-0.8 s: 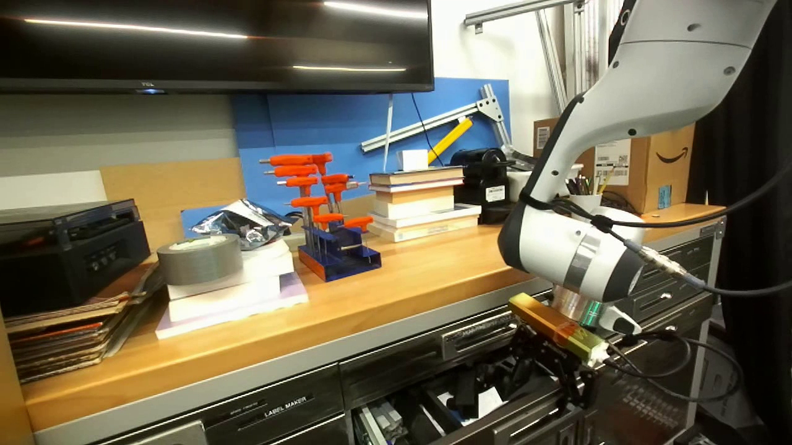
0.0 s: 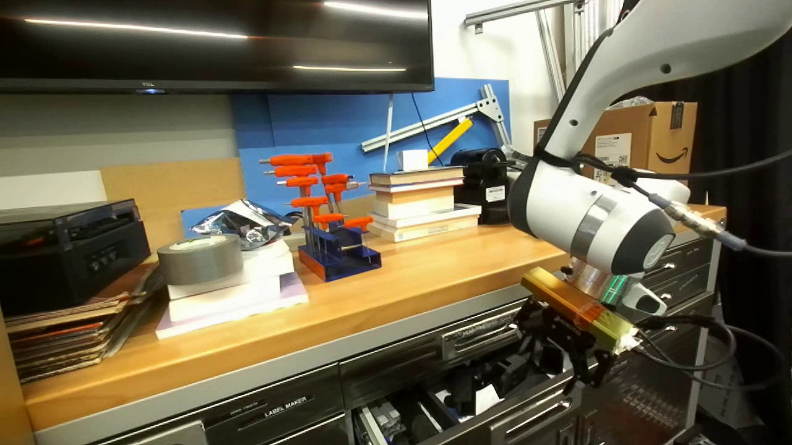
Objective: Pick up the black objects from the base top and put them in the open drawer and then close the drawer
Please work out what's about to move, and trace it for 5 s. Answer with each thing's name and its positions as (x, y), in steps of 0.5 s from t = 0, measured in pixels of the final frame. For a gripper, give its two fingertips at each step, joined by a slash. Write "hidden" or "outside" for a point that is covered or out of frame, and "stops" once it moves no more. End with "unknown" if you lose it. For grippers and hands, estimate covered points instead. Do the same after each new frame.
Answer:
dark metal drawer with silver handle: (475, 405) (475, 405) (475, 405) (475, 403) (473, 398) (471, 392) stops
gripper: (565, 393)/(520, 355) outside/(572, 401) outside/(591, 440) (618, 444)/(556, 416) (583, 444)/(526, 416) (537, 430)/(490, 399) (524, 425)/(480, 393) (556, 422)/(503, 396) (589, 358)/(530, 352) (638, 268)/(583, 285) (661, 197)/(621, 218)

